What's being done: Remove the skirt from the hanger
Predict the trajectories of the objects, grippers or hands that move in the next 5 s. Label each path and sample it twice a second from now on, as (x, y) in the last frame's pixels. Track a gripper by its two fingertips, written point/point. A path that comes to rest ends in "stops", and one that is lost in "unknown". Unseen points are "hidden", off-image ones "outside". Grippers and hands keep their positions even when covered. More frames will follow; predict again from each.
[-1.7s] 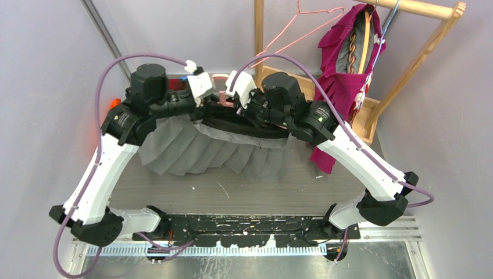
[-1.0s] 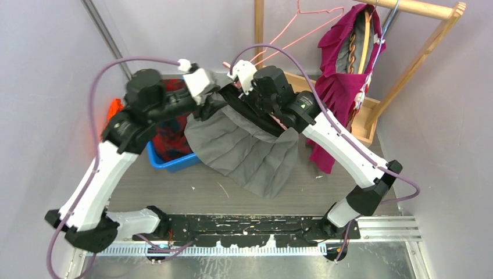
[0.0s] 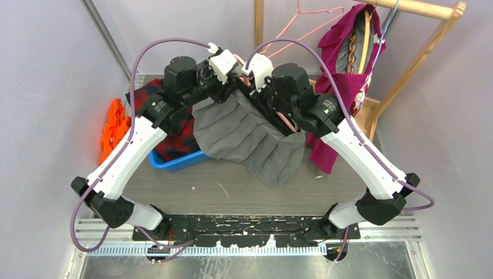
grey pleated skirt: (247, 129) (248, 130) (247, 130) (235, 127) (234, 127) (227, 116) (210, 93) (190, 97) (177, 98) (170, 107) (187, 119)
pink plastic hanger: (262, 97) (263, 98) (263, 99) (259, 100) (261, 102) (270, 93) (281, 74) (287, 64) (288, 62) (293, 62) (298, 62)
thin pink wire hanger: (297, 31) (297, 31) (297, 31) (297, 31) (297, 31) (297, 31) (297, 31) (300, 27) (300, 28) (300, 27) (306, 26)
robot's left gripper: (228, 74)/(237, 84) (218, 73)/(230, 87) (229, 85)/(229, 86) (236, 65)/(237, 66) (240, 67)/(240, 68) (229, 70)/(229, 70) (197, 34)/(197, 35) (142, 33)/(143, 33) (107, 22)/(108, 23) (131, 27)/(132, 27) (200, 90)/(200, 90)
robot's right gripper: (257, 98)/(259, 96) (256, 101)/(258, 99) (257, 101)/(258, 100) (249, 99)/(250, 97) (246, 97)/(247, 96) (270, 107)/(272, 106) (304, 79)/(307, 78) (291, 74)/(293, 73) (292, 72)/(295, 70) (296, 70)/(298, 69) (300, 71)/(302, 70)

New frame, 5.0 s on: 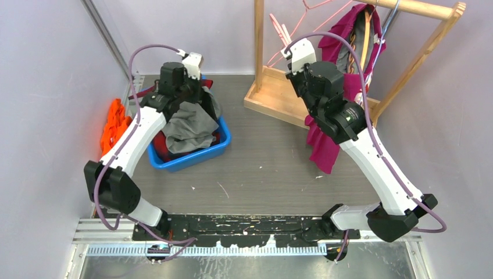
pink plastic hanger: (299, 62) (305, 65) (319, 69) (348, 71) (333, 60) (325, 36) (324, 31) (328, 32) (322, 32) (320, 32) (318, 32)
thin pink wire hanger: (307, 26) (301, 30) (302, 34) (312, 37) (299, 37) (295, 36) (300, 34) (295, 32) stops
robot's left gripper: (203, 92)/(203, 92) (216, 110)/(225, 113) (200, 105)/(222, 111) (199, 106)/(220, 112) (198, 106)/(219, 112) (190, 111)/(212, 118) (185, 112)/(208, 120) stops
robot's right gripper: (300, 71)/(302, 70) (308, 69)/(310, 68) (312, 75)/(315, 74) (348, 79)/(351, 78) (337, 63)/(340, 63) (323, 30)/(326, 30) (325, 20)/(328, 20) (335, 26)/(337, 26) (329, 26)/(331, 26) (316, 27)/(318, 28) (303, 27)/(307, 27)

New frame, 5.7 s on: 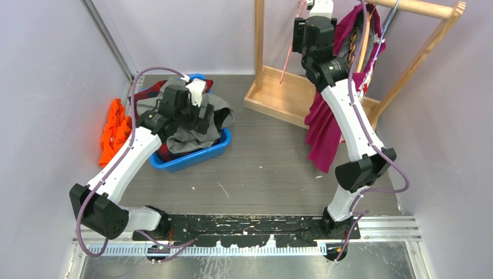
magenta pleated skirt: (342, 83) (341, 83) (340, 83) (339, 83) (338, 82) (335, 76) (332, 71) (331, 75) (328, 79) stops
orange wavy-bar hanger: (360, 42) hidden hidden hidden hidden hidden (351, 35) (348, 36) (344, 37) (347, 37) (352, 39)
white cloth with red flowers: (365, 86) hidden hidden hidden (364, 89) (365, 92) (367, 94) (360, 92) (355, 89) (359, 89) (364, 92)
robot's left gripper: (186, 116)/(208, 125) (187, 115)/(209, 124) (190, 115)/(212, 124) (191, 113)/(212, 122) (190, 113)/(211, 122) (187, 112)/(209, 122) (185, 111)/(207, 121) (183, 119)/(205, 129) (179, 121)/(201, 132) stops
robot's right gripper: (302, 38)/(322, 38) (307, 40)/(338, 40) (330, 36)/(364, 39) (346, 36)/(377, 43) (344, 30)/(373, 38) (350, 23)/(376, 31) (345, 25)/(370, 31) (327, 25)/(349, 32) (335, 25)/(354, 32) (344, 30)/(363, 38) (354, 36)/(374, 43)

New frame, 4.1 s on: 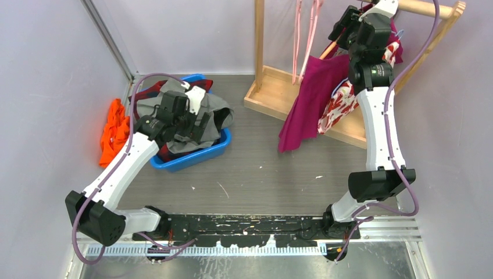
magenta pleated skirt: (326, 79) (330, 80) (332, 77) (332, 75) (335, 78) (326, 87) (331, 90) (337, 75) (337, 79) (338, 76) (337, 72)
orange wavy-bar hanger: (342, 36) (349, 38) (351, 39) (351, 40) (352, 38) (355, 35) (358, 37) (356, 39) stops
white cloth with red flowers: (355, 88) (360, 90) (365, 92) (361, 92) (360, 92) (359, 92) (365, 94) (359, 86) (363, 93) (361, 87) (358, 83)
robot's right gripper: (337, 25)/(356, 32) (349, 33)/(368, 41) (354, 36)/(373, 44) (347, 40)/(360, 45) (347, 38)/(360, 42) (349, 29)/(362, 34) (361, 20)/(361, 20) (353, 24)/(368, 31) (352, 40)/(366, 48) (348, 52)/(351, 53) (345, 51)/(349, 53)

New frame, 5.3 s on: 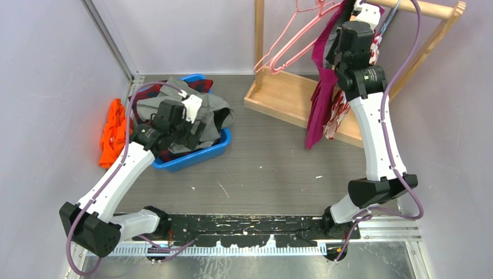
pink plastic hanger: (310, 33) (308, 33) (303, 33) (308, 31) (310, 33) (310, 30) (309, 33) (312, 33) (315, 33) (314, 38) (313, 45)
magenta pleated skirt: (333, 69) (327, 80) (325, 110) (299, 128) (283, 141) (281, 138) (278, 136) (271, 129) (265, 123) (261, 117) (259, 116)
orange wavy-bar hanger: (347, 39) (346, 46) (337, 73) (306, 91) (283, 104) (273, 103) (272, 102) (269, 100) (267, 97) (264, 94) (262, 92)
white cloth with red flowers: (354, 83) (355, 85) (362, 89) (355, 80) (359, 88) (355, 85) (352, 83) (352, 81) (352, 80) (356, 80) (358, 78)
robot's left gripper: (174, 128)/(196, 139) (174, 127)/(196, 139) (178, 113)/(201, 125) (196, 94)/(218, 104) (222, 83)/(238, 93) (236, 85)/(249, 99) (240, 86)/(258, 101) (242, 87)/(242, 87) (239, 60)/(240, 60) (235, 57)/(236, 57) (230, 57)/(230, 57)
robot's right gripper: (337, 47)/(341, 49) (344, 57)/(347, 58) (323, 89)/(326, 90) (300, 107)/(303, 107) (283, 121)/(286, 120) (273, 118)/(275, 118) (269, 119)/(272, 118) (269, 118)/(272, 117) (266, 119)/(269, 117) (267, 124)/(270, 122) (265, 116)/(268, 115)

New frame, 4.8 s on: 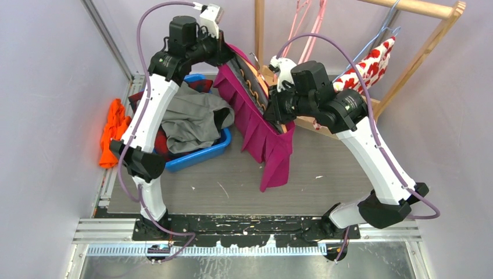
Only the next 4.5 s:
magenta pleated skirt: (257, 113) (261, 120) (260, 120) (267, 130) (277, 148) (278, 147) (277, 146) (276, 144) (268, 142) (258, 138)
orange wavy-bar hanger: (262, 92) (261, 93) (260, 93) (268, 102) (278, 116) (278, 115) (277, 113) (277, 111) (271, 108) (265, 106)
robot's left gripper: (229, 53)/(230, 53) (231, 63)/(232, 63) (231, 66)/(232, 66) (240, 55)/(243, 57) (238, 66)/(245, 72) (241, 96)/(252, 107) (242, 97)/(254, 108) (252, 96)/(252, 96) stops
robot's right gripper: (265, 117)/(268, 116) (264, 114)/(267, 113) (266, 116)/(269, 115) (270, 120)/(273, 118) (275, 126)/(277, 125) (274, 124)/(277, 123) (273, 123)/(276, 121) (274, 122)/(277, 121) (265, 113)/(268, 112) (254, 102)/(257, 100)

